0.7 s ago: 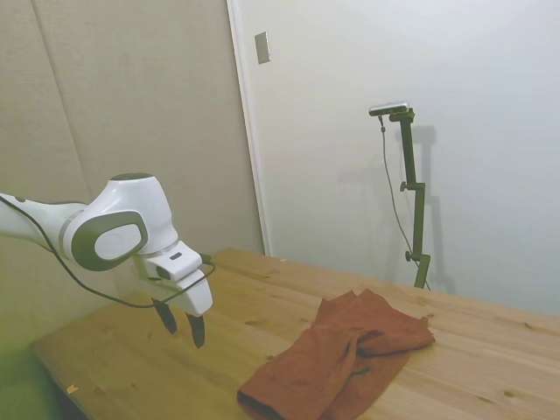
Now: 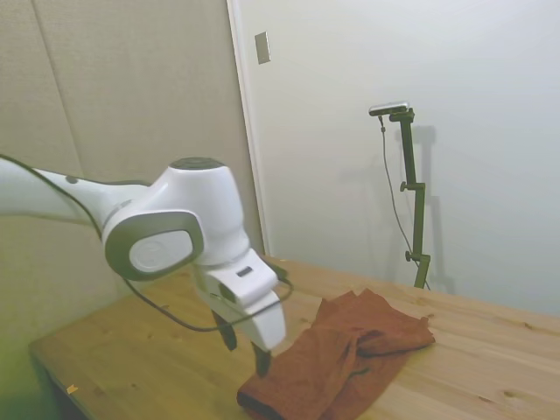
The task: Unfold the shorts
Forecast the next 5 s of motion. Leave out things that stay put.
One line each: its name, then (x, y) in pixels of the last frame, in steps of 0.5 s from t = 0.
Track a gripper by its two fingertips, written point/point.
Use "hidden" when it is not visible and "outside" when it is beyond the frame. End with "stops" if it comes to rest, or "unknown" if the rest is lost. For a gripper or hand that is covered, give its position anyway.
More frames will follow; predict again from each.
rust-red shorts: (337, 360) (337, 360) (337, 360) (337, 360) (336, 360) (332, 360) (325, 358) (319, 357) (312, 356) stops
gripper: (264, 374)/(236, 348) outside/(286, 379) outside/(291, 387) outside/(290, 392) (309, 417)/(297, 401) (292, 376)/(291, 375) (262, 344)/(262, 344) (240, 327)/(240, 327) (213, 334)/(212, 334) (217, 333)/(202, 332) (214, 316)/(186, 311)

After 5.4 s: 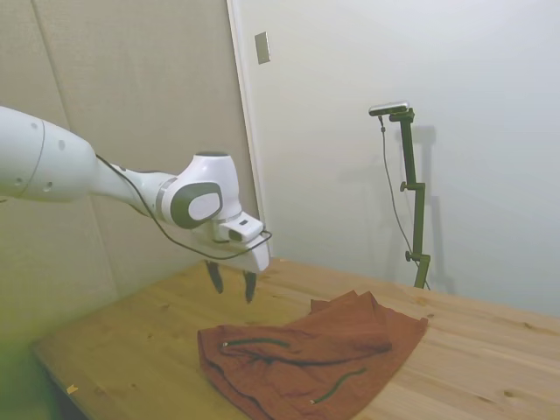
rust-red shorts: (312, 357) (312, 357) (312, 357) (312, 357) (312, 357) (312, 357) (312, 357) (312, 354) (308, 347) (301, 345) (295, 341)
gripper: (251, 300)/(225, 291) (372, 364)/(344, 339) (383, 348)/(361, 319) (380, 356)/(359, 326) (378, 354)/(361, 331) (375, 348)/(367, 338) (372, 339)/(372, 339) (342, 294)/(342, 294) (290, 271)/(290, 271) (270, 274)/(270, 274) (254, 280)/(254, 280)

